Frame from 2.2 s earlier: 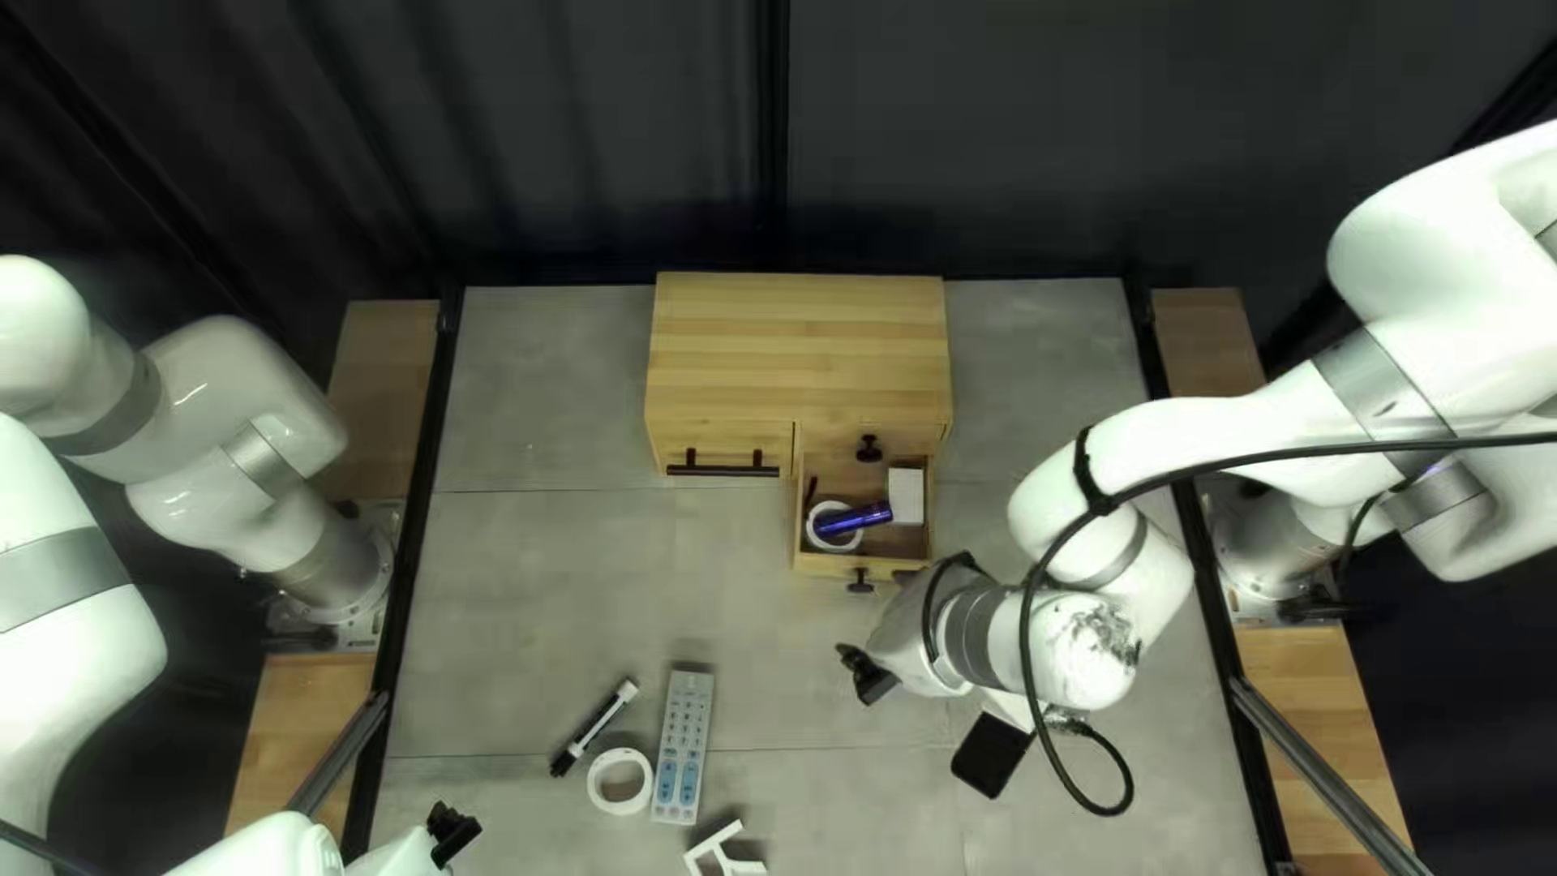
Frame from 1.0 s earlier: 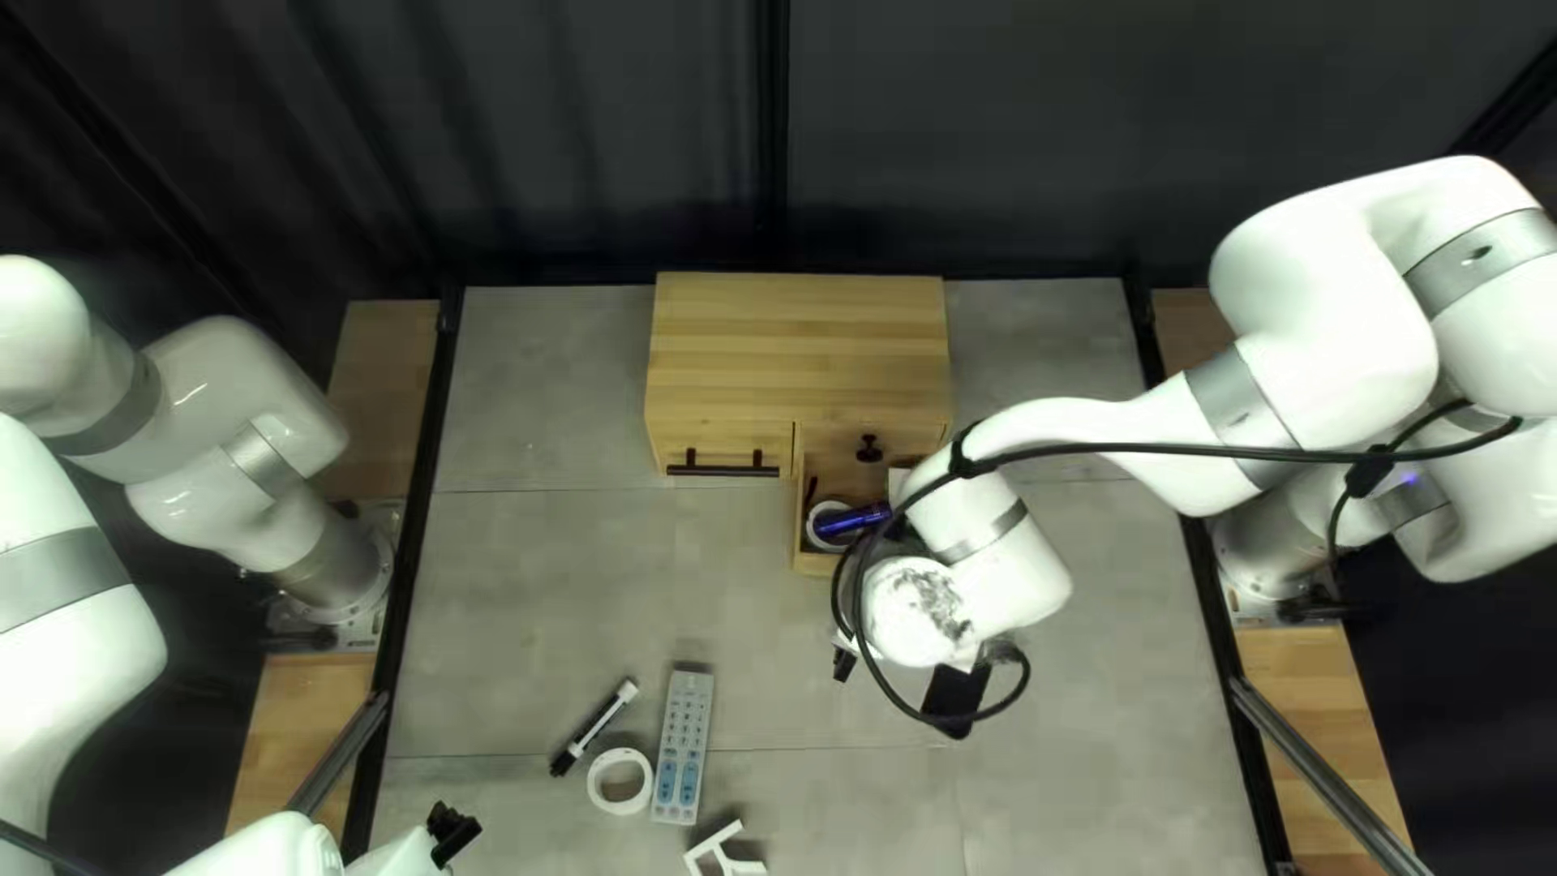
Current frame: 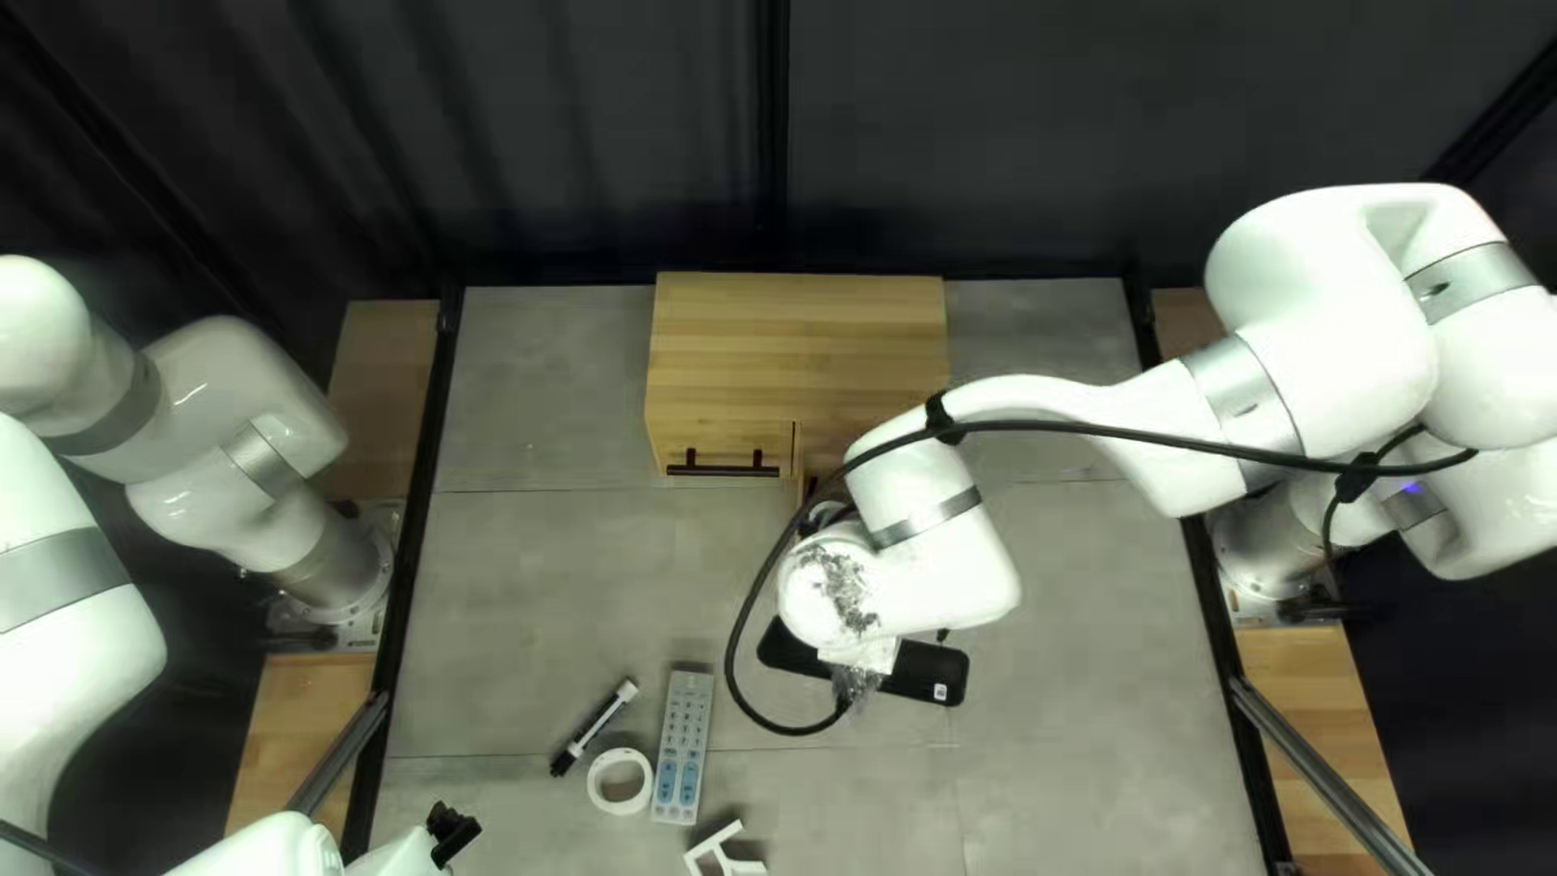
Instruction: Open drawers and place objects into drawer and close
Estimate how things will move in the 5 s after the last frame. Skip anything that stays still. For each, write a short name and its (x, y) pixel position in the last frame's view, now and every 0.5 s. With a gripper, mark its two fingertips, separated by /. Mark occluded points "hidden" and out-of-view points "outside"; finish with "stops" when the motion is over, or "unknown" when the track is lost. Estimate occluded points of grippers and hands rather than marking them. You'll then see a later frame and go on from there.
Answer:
right gripper: (817, 582)/(915, 591) (919, 591)/(843, 529) (901, 591)/(866, 502) (899, 597)/(877, 507) (880, 602)/(890, 510) (869, 607)/(878, 517) (864, 608)/(874, 520) (864, 606)/(873, 520) (864, 604)/(873, 519) (864, 597)/(872, 532) (864, 590)/(869, 547)

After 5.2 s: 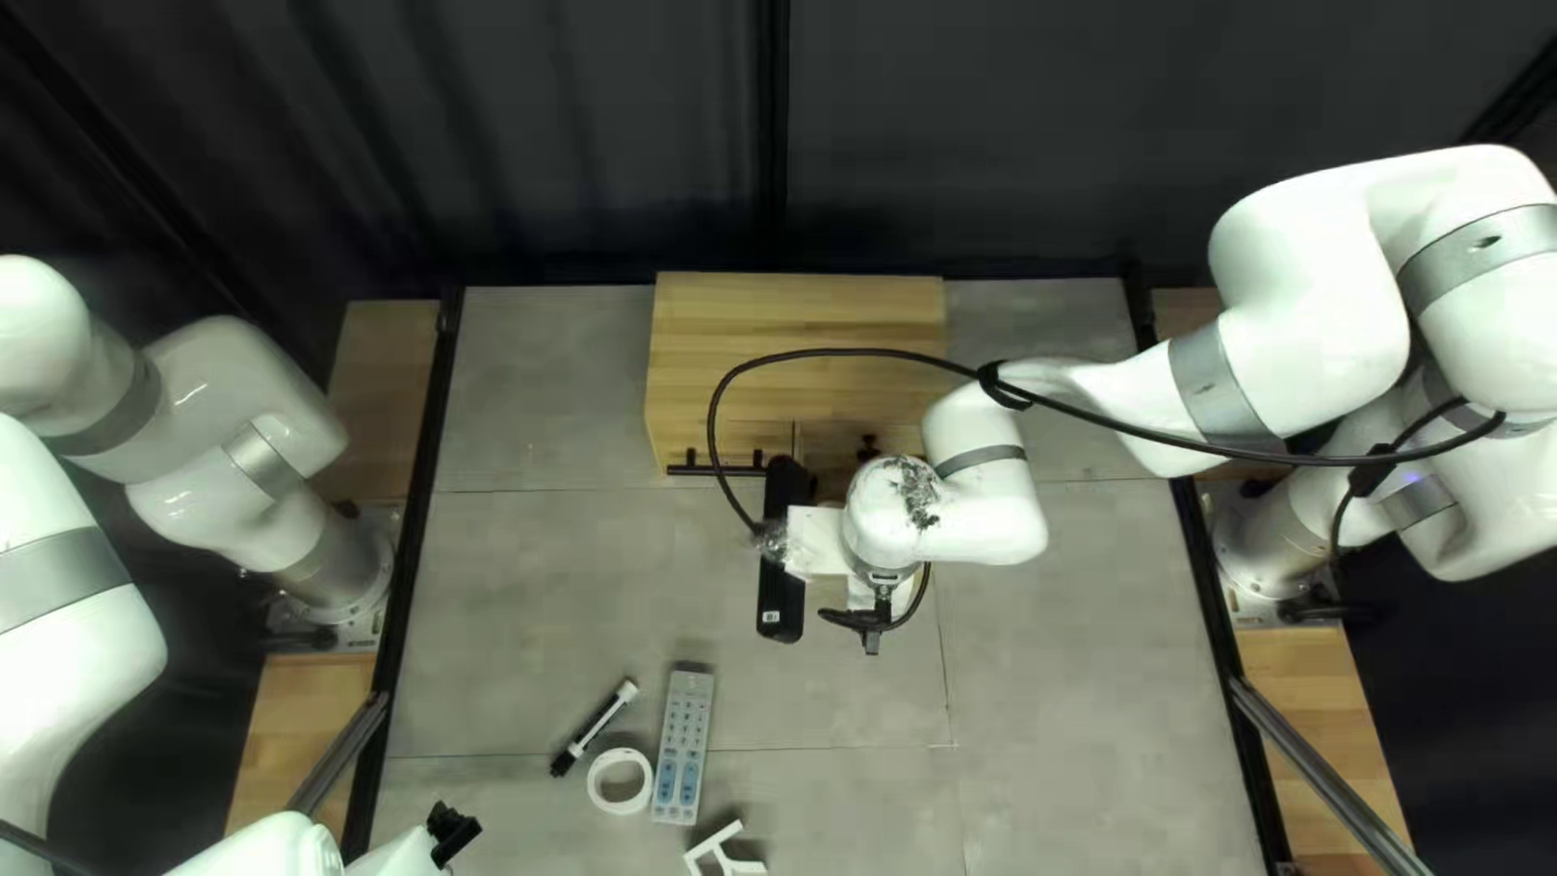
right gripper: (864, 586)/(868, 555) (864, 584)/(866, 567) (864, 594)/(866, 577) (862, 598)/(865, 581) (860, 604)/(864, 577) (858, 614)/(865, 554) (860, 617)/(868, 529) (868, 602)/(874, 512) (876, 599)/(878, 506) (873, 612)/(871, 522) (869, 590)/(876, 501)

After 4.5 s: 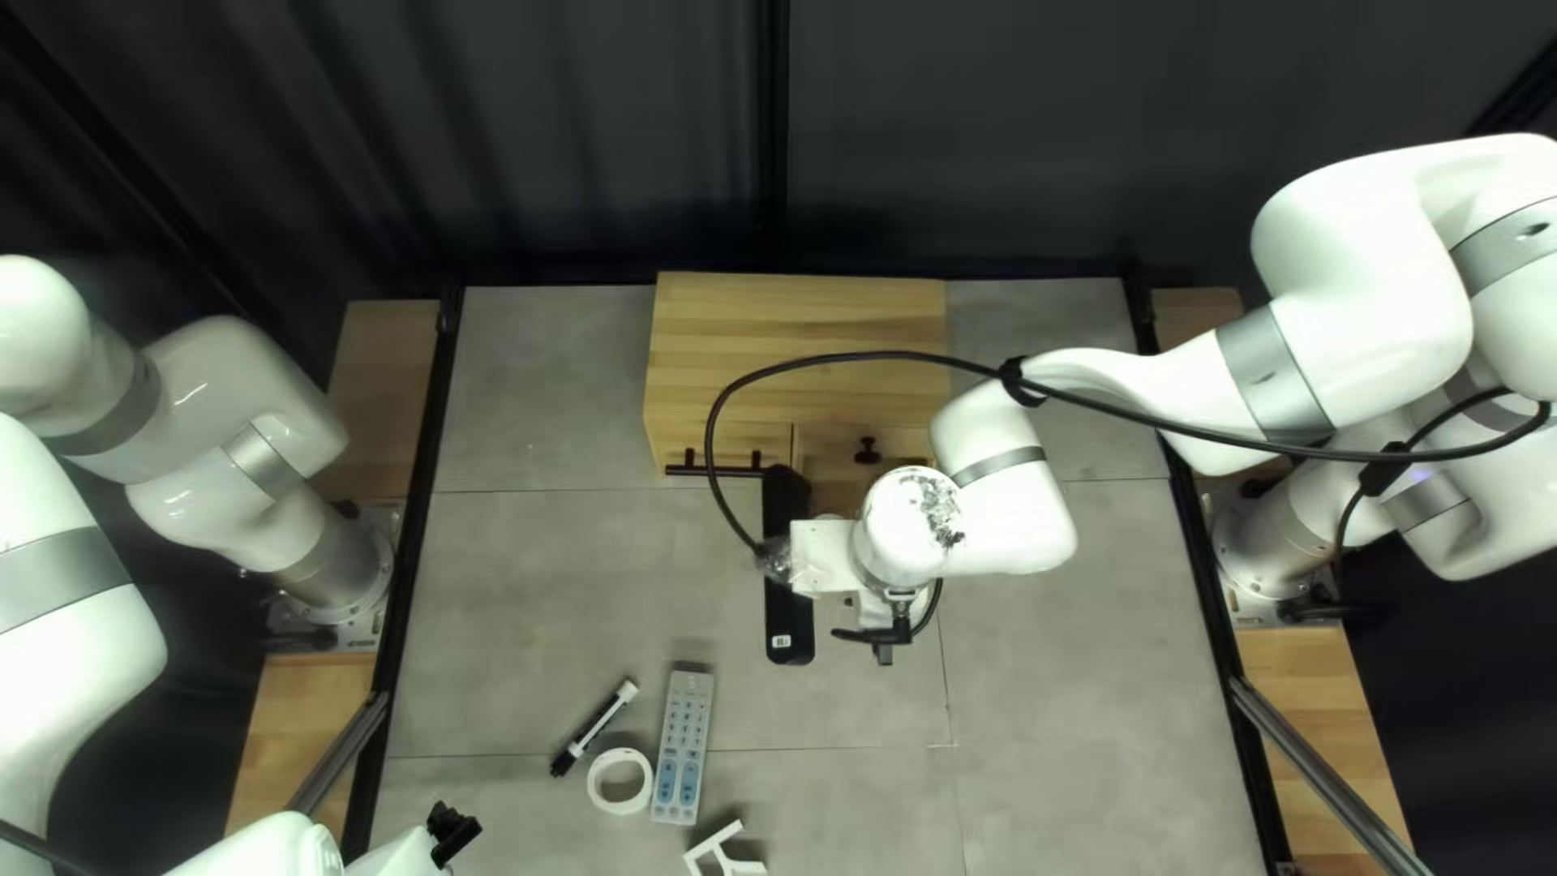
right gripper: (873, 613)/(871, 523) (870, 591)/(876, 501) (862, 578)/(878, 490) (856, 572)/(878, 486) (854, 584)/(878, 497) (867, 604)/(880, 515) (877, 615)/(884, 525) (866, 626)/(875, 538) (858, 624)/(870, 536) (856, 608)/(865, 555) (858, 606)/(866, 543)

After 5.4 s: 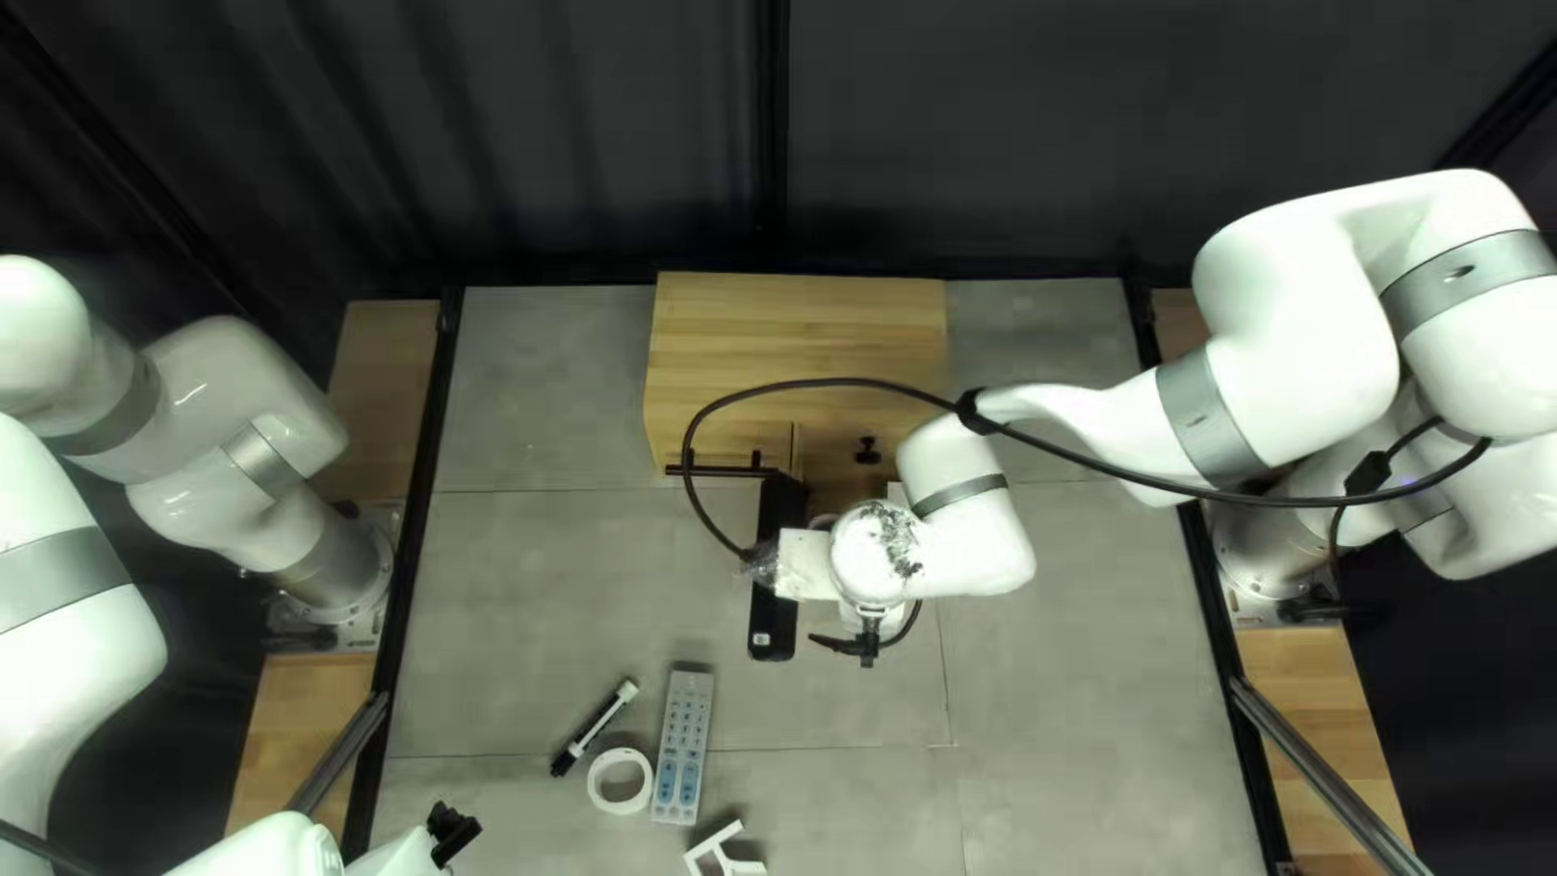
right gripper: (859, 608)/(868, 526) (862, 567)/(876, 482) (874, 579)/(883, 488) (886, 590)/(890, 494) (889, 601)/(896, 505) (888, 611)/(900, 518) (888, 607)/(894, 520) (888, 587)/(891, 546) (888, 580)/(890, 560) stops

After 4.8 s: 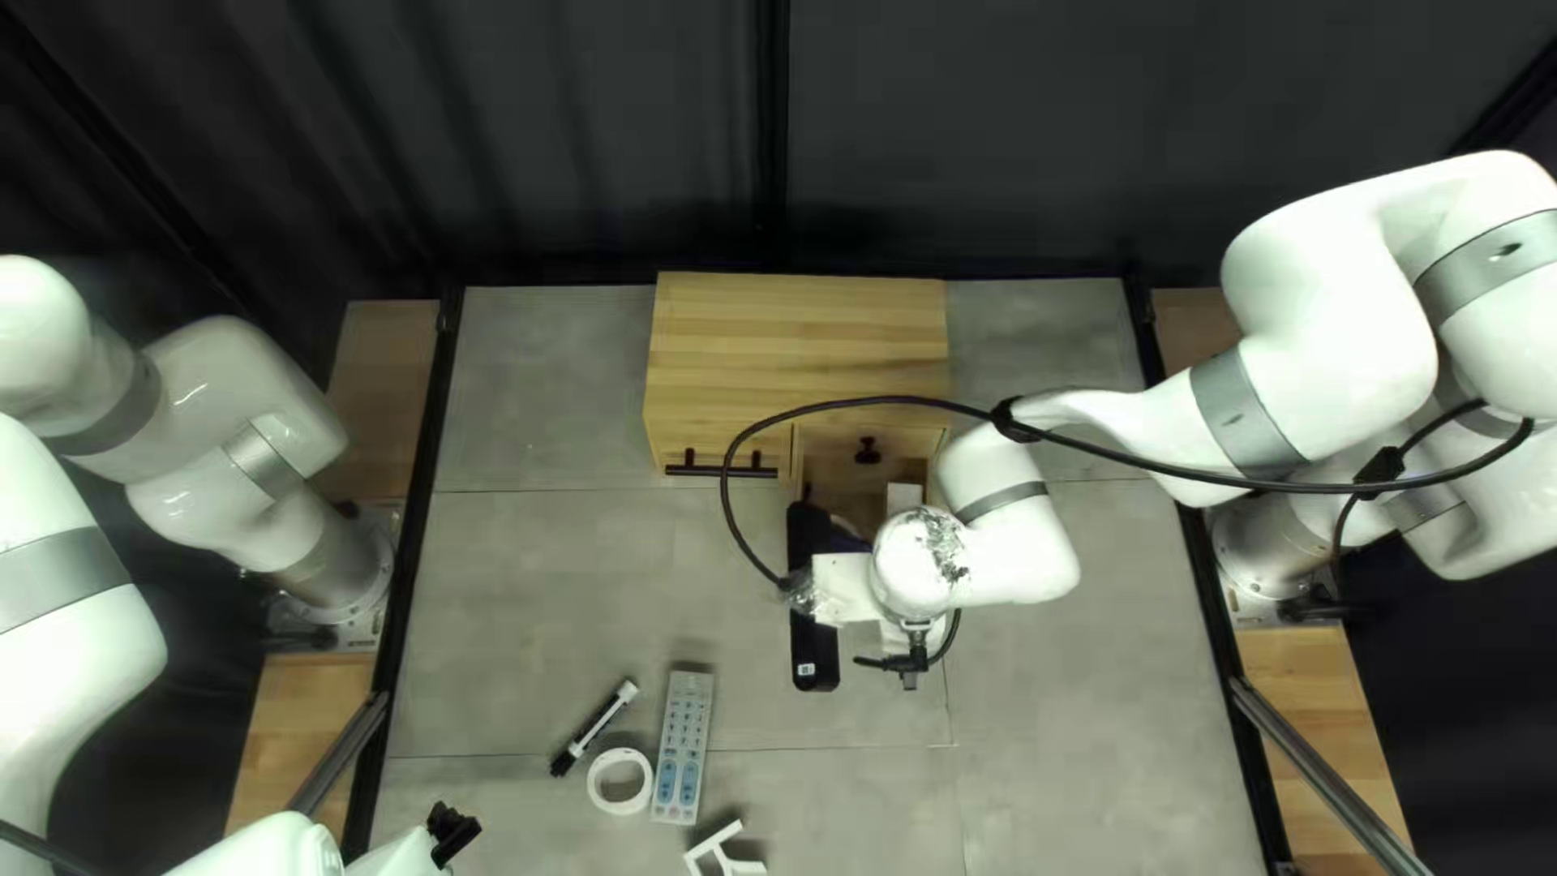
right gripper: (888, 586)/(890, 569) (890, 593)/(890, 574) (893, 620)/(888, 538) (878, 591)/(890, 502) (856, 572)/(882, 495) (852, 558)/(877, 498) (855, 553)/(874, 508) (859, 545)/(868, 521) (861, 543)/(870, 521) (867, 535)/(878, 512) (872, 526)/(884, 498)

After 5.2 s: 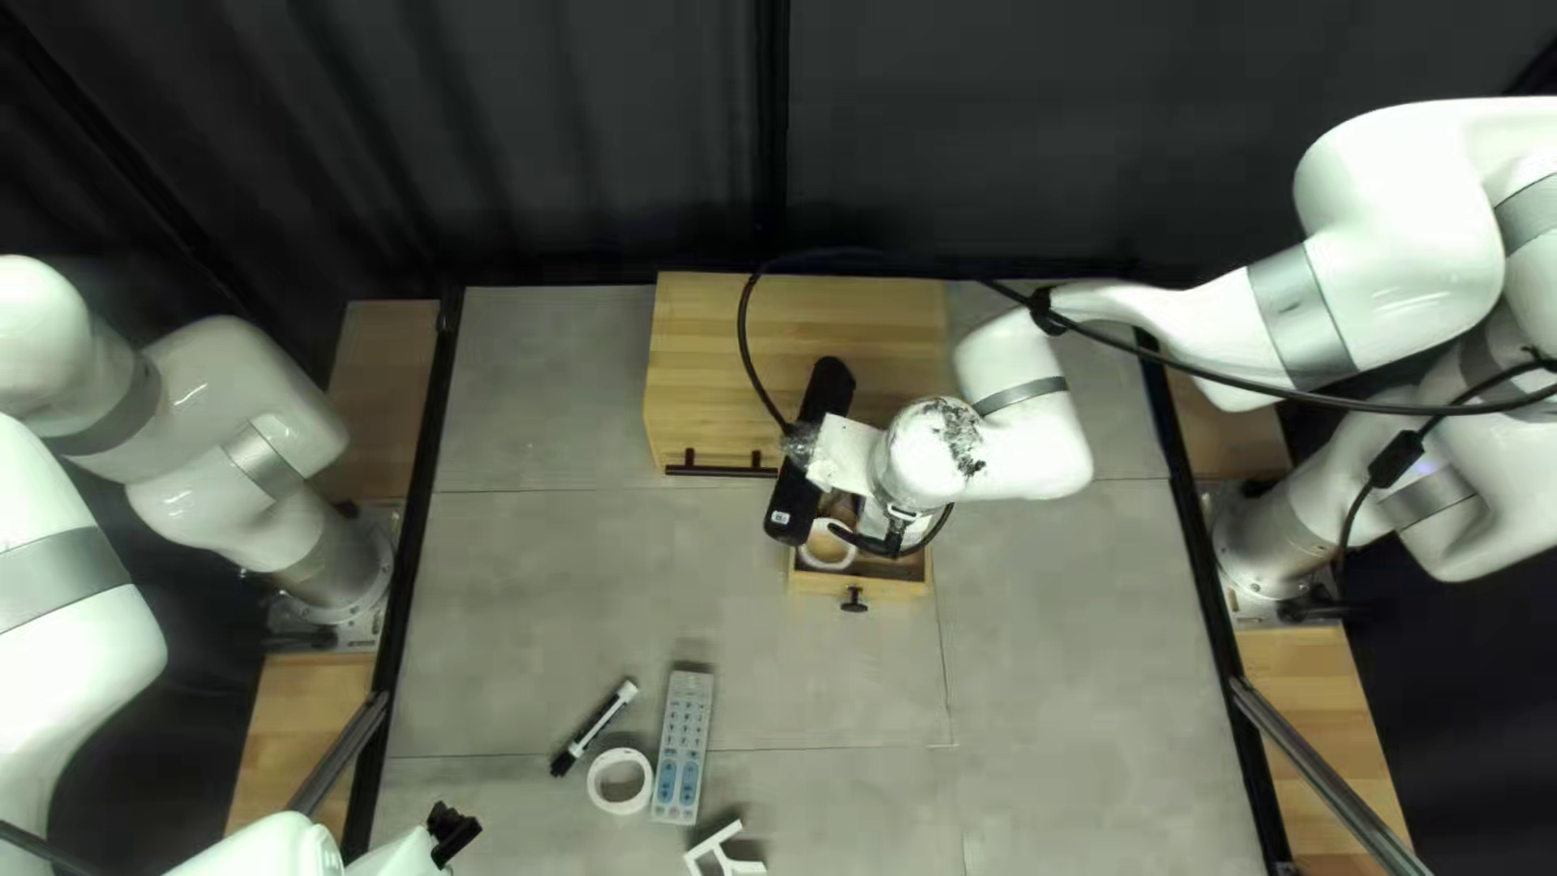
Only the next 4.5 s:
right gripper: (873, 523)/(885, 494) (879, 542)/(901, 477) (919, 579)/(916, 484) (992, 612)/(938, 510) (1050, 642)/(971, 544) (1076, 661)/(996, 561) (1102, 666)/(1024, 566) (1096, 686)/(1023, 584) (1097, 689)/(1024, 586) (1099, 660)/(1036, 557)

